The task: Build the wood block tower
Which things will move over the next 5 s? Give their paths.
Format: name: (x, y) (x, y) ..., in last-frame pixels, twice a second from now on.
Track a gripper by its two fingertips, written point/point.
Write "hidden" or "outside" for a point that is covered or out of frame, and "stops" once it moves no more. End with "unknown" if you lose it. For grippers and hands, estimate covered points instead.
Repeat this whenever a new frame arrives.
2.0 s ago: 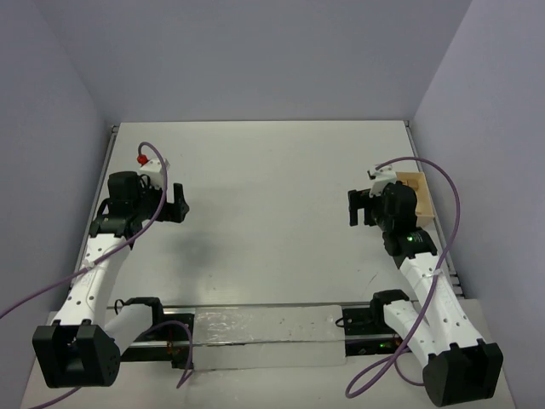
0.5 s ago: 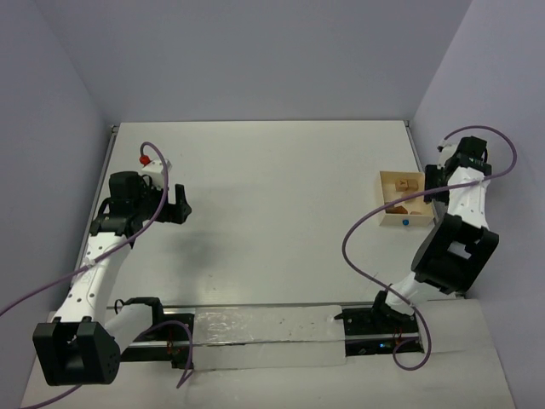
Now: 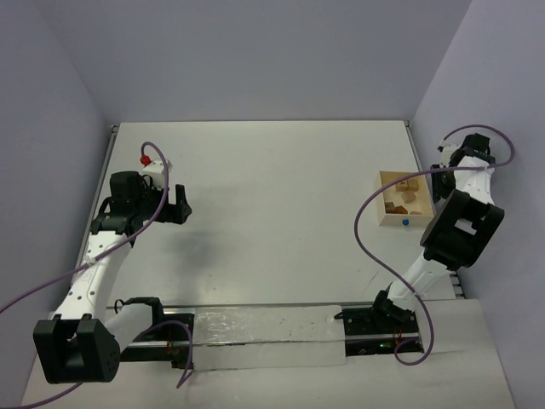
wooden box with blue knob: (405, 199) (405, 199) (405, 199) (394, 199) (368, 160) (330, 171) (301, 169) (285, 187) (273, 192) (268, 190) (273, 186)
long reddish-brown block: (409, 214) (409, 214) (409, 214) (400, 212) (369, 179) (338, 191) hidden hidden hidden hidden (272, 213)
tan rectangular block: (389, 209) (389, 209) (389, 209) (380, 209) (354, 183) (326, 192) hidden (296, 204) (288, 207) (278, 209) hidden
reddish-brown triangular block: (399, 210) (399, 210) (399, 210) (390, 210) (366, 175) hidden hidden hidden hidden hidden hidden
plain wooden cube: (409, 197) (409, 197) (408, 197) (398, 194) (371, 156) hidden hidden hidden hidden hidden hidden
wooden cube with letter H: (401, 185) (401, 185) (400, 185) (390, 183) (362, 142) hidden hidden hidden hidden (282, 274) (281, 274)
small wooden cube: (412, 185) (412, 185) (411, 185) (401, 182) (373, 138) hidden hidden hidden hidden hidden (242, 216)
robot's left gripper: (165, 205)/(191, 209) (165, 205)/(191, 210) (165, 205)/(191, 210) (166, 206)/(191, 210) (166, 206)/(191, 211) (166, 207)/(192, 211) (156, 208)/(181, 209) (147, 210)/(172, 208) stops
robot's right gripper: (434, 202)/(446, 202) (426, 198)/(439, 198) (418, 204)/(425, 204) (413, 203)/(413, 203) (391, 158)/(391, 158) (364, 170)/(364, 170) (323, 159)/(323, 159) (291, 172)/(291, 172) (275, 176)/(275, 176) (273, 169)/(273, 169) (275, 171)/(275, 171)

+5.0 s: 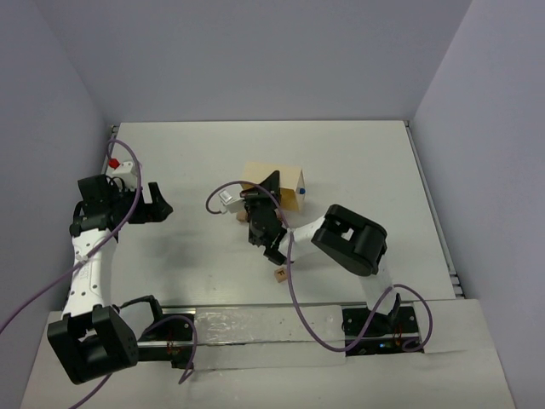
wooden box with blue knob: (273, 186) (277, 183) (277, 181) (280, 176) (293, 147) (343, 183) (389, 206) (408, 200) (414, 165) (400, 158) (396, 160)
small wooden cube: (242, 216) (228, 216) stops
robot's right gripper: (275, 171)/(275, 171) (282, 167)/(282, 167) (281, 166)/(281, 166) (286, 161)/(286, 161) (319, 135)/(319, 135) (372, 183)/(372, 183) (415, 208)/(415, 208) (429, 203)/(429, 203) (431, 168)/(431, 168) (415, 159)/(416, 159) (408, 161)/(424, 159)

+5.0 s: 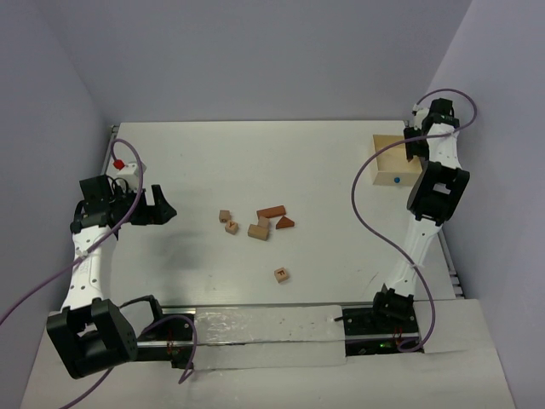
robot's right gripper: (408, 161)/(424, 159) (386, 128)/(413, 120) (307, 180)/(323, 156) (286, 205)/(292, 184) (278, 209)/(281, 193) (272, 214)/(274, 199) (272, 215)/(272, 208) (272, 218)/(272, 212) (271, 227)/(272, 221) stops

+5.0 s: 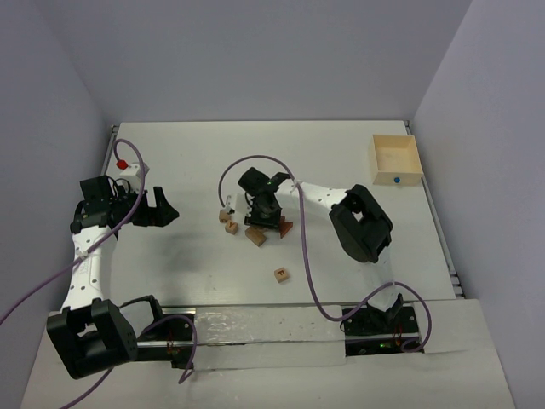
long reddish-brown block: (271, 219) (271, 219) (270, 218) (266, 222) (272, 215) (280, 213) (279, 227) (272, 232) (273, 226) (270, 215) (270, 222)
tan rectangular block: (255, 236) (255, 236) (255, 236) (252, 238) (250, 240) (248, 242) (248, 242) (245, 243) (240, 246) stops
reddish-brown triangular block: (285, 228) (288, 227) (288, 227) (287, 227) (287, 227) (285, 230) (281, 237) (269, 252) (261, 262) stops
plain wooden cube: (261, 227) (261, 227) (261, 227) (258, 229) (260, 234) (261, 240) (261, 240) (257, 245) (252, 252) stops
robot's right gripper: (271, 229)/(272, 220) (281, 232)/(282, 218) (274, 222)/(278, 204) (271, 232)/(273, 218) (272, 228)/(273, 224) (296, 208)/(297, 205) (289, 231)/(291, 228) (262, 254)/(264, 252) (268, 241)/(271, 239) (270, 219)/(273, 219) (262, 227)/(271, 230)

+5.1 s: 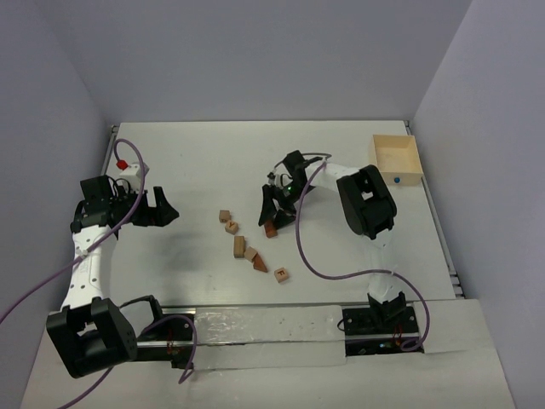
robot's left gripper: (155, 211)/(178, 213) (155, 211)/(178, 213) (155, 211)/(177, 213) (155, 211)/(177, 213) (155, 211)/(177, 213) (155, 211)/(177, 213) (189, 214)/(199, 218) (229, 221)/(243, 226) (228, 235)/(245, 239) (239, 248)/(252, 251) (237, 245)/(254, 250)
robot's right gripper: (259, 225)/(272, 230) (284, 213)/(303, 216) (305, 218)/(307, 218) (288, 223)/(293, 222) (275, 231)/(283, 229) (279, 229)/(286, 227) (298, 210)/(318, 199) (314, 209)/(342, 201) (321, 196)/(351, 191) (319, 198)/(348, 193) (317, 199)/(345, 194)

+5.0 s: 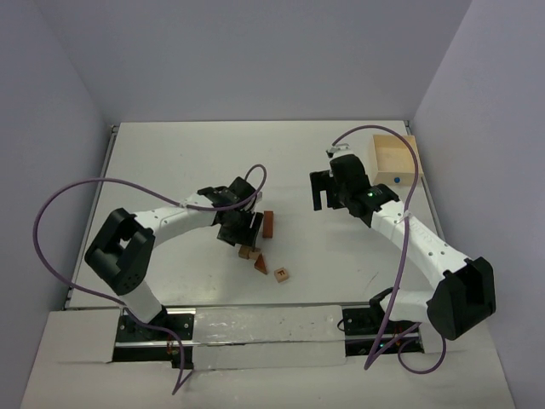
tan rectangular block: (245, 249) (245, 249) (241, 247) (237, 246) (244, 233) (259, 216) (267, 222) stops
robot's left gripper: (236, 244)/(254, 249) (238, 240)/(254, 244) (239, 240)/(251, 243) (235, 239)/(244, 241) (249, 206)/(257, 207) (256, 210)/(265, 211) (266, 217)/(275, 218) (266, 217)/(274, 217) (261, 215)/(270, 215) (264, 217)/(272, 218) (264, 218)/(273, 219)
robot's right gripper: (316, 199)/(345, 194) (314, 201)/(342, 196) (313, 201)/(341, 196) (313, 202)/(341, 197) (312, 202)/(340, 198) (315, 201)/(343, 197) (328, 195)/(356, 195) stops

